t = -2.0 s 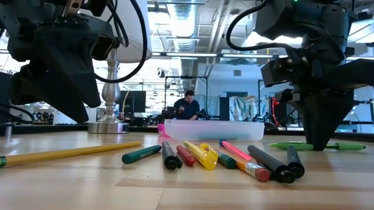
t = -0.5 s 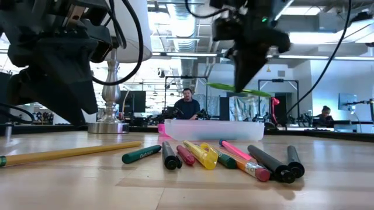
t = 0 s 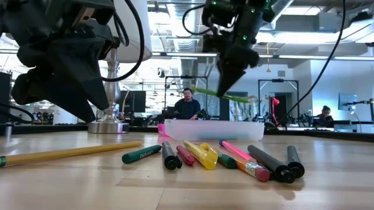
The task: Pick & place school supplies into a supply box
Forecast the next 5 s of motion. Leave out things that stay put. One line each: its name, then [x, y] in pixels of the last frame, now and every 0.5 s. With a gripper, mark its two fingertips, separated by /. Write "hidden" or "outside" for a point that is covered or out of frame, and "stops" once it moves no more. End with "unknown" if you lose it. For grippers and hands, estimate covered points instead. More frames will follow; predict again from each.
yellow pencil: [68, 153] [68, 153] [68, 153] [68, 153] [68, 153] [68, 153] [68, 152] [72, 146] [74, 125] [97, 103] [187, 83]
robot's left gripper: [94, 120]/[105, 109] [87, 122]/[99, 109] [81, 114]/[96, 99] [85, 112]/[100, 101] [96, 131]/[110, 124] [81, 153]/[95, 152] [70, 160]/[76, 162] [73, 161]/[74, 161] [79, 153]/[79, 153] [112, 97]/[112, 97] [193, 84]/[193, 84]
robot's right gripper: [218, 97]/[218, 97] [215, 107]/[215, 107] [221, 62]/[221, 65] outside outside outside outside outside outside outside outside

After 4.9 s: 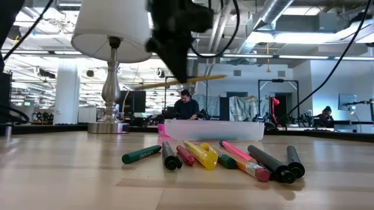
yellow pencil: [180, 82] [207, 89] [206, 103] hidden hidden hidden hidden hidden hidden hidden hidden
robot's left gripper: [182, 83]/[182, 83] [211, 92]/[211, 92] [207, 103]/[209, 103] [205, 104]/[210, 103] [188, 69]/[192, 67] [166, 29]/[167, 26] [147, 16]/[146, 14] [141, 17]/[139, 15] stops

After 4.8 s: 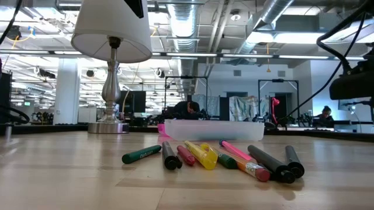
blue-handled scissors: hidden hidden [371, 149] [368, 149] [351, 142] [323, 125] [291, 101] [256, 89] [225, 93] [211, 106] [212, 114]
robot's left gripper: [142, 18]/[140, 16] [140, 18]/[138, 17] [133, 21]/[131, 19] [130, 18]/[130, 17] [128, 14]/[130, 12] [122, 7]/[126, 4] outside outside outside outside outside
robot's right gripper: outside outside outside [366, 155]/[372, 154] [333, 146]/[336, 144] [288, 122]/[289, 122] [258, 98]/[259, 99] [225, 82]/[226, 83] [198, 82]/[198, 82] [187, 97]/[187, 96] [190, 108]/[190, 107]

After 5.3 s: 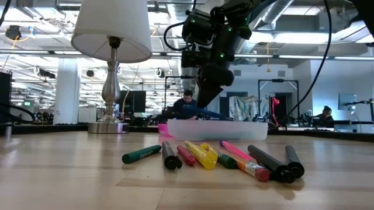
black pen: [271, 164] [271, 164] [271, 164] [271, 164] [271, 164] [271, 164] [271, 164] [271, 164] [269, 164] [266, 164] [247, 161]
black pen: [170, 156] [170, 156] [170, 156] [170, 156] [170, 156] [170, 156] [170, 156] [170, 156] [170, 156] [170, 156] [161, 156]
translucent yellow pen: [202, 155] [202, 155] [202, 155] [202, 155] [202, 155] [202, 155] [202, 155] [202, 155] [202, 155] [201, 155] [189, 154]
dark green crayon: [224, 159] [224, 159] [224, 159] [224, 159] [224, 159] [224, 159] [224, 159] [224, 159] [223, 159] [222, 159] [208, 157]
orange pencil with eraser: [243, 164] [243, 164] [243, 164] [243, 164] [243, 164] [243, 164] [243, 164] [243, 164] [242, 164] [240, 164] [221, 162]
pink pen: [241, 154] [241, 154] [240, 154] [240, 154] [240, 154] [240, 154] [240, 154] [240, 154] [239, 154] [238, 154] [227, 153]
robot's left gripper: outside outside outside [115, 21]/[127, 7] [130, 48]/[141, 34] [152, 91]/[162, 81] [150, 100]/[160, 91] [134, 113]/[145, 103] [122, 110]/[133, 98] [121, 110]/[132, 99] [118, 110]/[130, 99]
robot's right gripper: [197, 111]/[197, 111] [198, 112]/[197, 111] [197, 99]/[196, 100] [209, 60]/[208, 66] [259, 58]/[256, 65] [301, 71]/[282, 74] [315, 126]/[289, 123] [304, 139]/[279, 135] [292, 134]/[269, 131] [306, 170]/[280, 164] [322, 178]/[307, 176]

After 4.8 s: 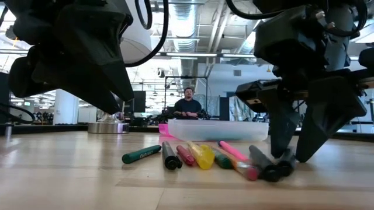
black pen: [288, 161] [287, 156] [328, 157] [335, 157] [341, 157] [342, 157] [342, 157] [342, 157] [341, 157] [338, 157] [335, 156]
black pen: [264, 163] [221, 157] stops
black pen: [170, 156] [147, 156] [147, 156] [147, 156] [147, 156] [144, 156] [140, 155] [137, 155] [129, 155] stops
dark green crayon: [141, 154] [140, 153] [141, 153] [141, 153] [141, 153] [136, 154] [131, 154] [125, 154] [113, 153] [93, 152] [89, 152]
red crayon: [186, 155] [178, 154] stops
translucent yellow pen: [201, 155] [170, 153] stops
dark green crayon: [221, 159] [188, 155] stops
orange pencil with eraser: [238, 164] [194, 159] stops
pink pen: [237, 154] [212, 151] stops
robot's left gripper: [118, 110]/[129, 99] [125, 109]/[138, 96] [133, 138]/[147, 131] [131, 141]/[144, 134] [143, 137]/[154, 131] [145, 143]/[163, 134] [134, 155]/[151, 148] [109, 159]/[124, 156] [82, 165]/[94, 164] [58, 165]/[66, 167] [79, 161]/[80, 165]
robot's right gripper: [311, 174]/[290, 170] [332, 180]/[325, 179] outside/[367, 176] outside outside outside outside outside outside outside [367, 164]/[364, 165]

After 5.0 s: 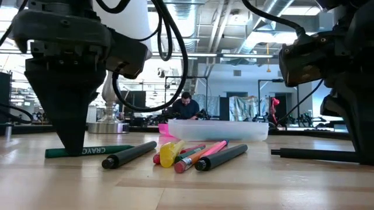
black pen: [335, 156] [329, 153] [328, 151] [329, 145] [316, 113] [252, 100] [231, 100] hidden hidden hidden hidden
robot's left gripper: [79, 161]/[80, 165] [88, 155]/[88, 160] [91, 154]/[90, 160] [90, 155]/[89, 160] [93, 154]/[92, 159] [99, 153]/[101, 157] [101, 153]/[105, 156] [101, 152]/[107, 156] [97, 155]/[102, 158] [87, 159]/[89, 162] [86, 160]/[87, 162]
robot's right gripper: [367, 164]/[364, 165] [342, 155]/[342, 155] [353, 156]/[352, 156] [354, 155]/[354, 155] [319, 105]/[318, 106] [248, 100]/[248, 100] [231, 97]/[230, 97] [226, 112]/[225, 112] [222, 81]/[223, 84] [271, 48]/[269, 54] [339, 65]/[334, 71]

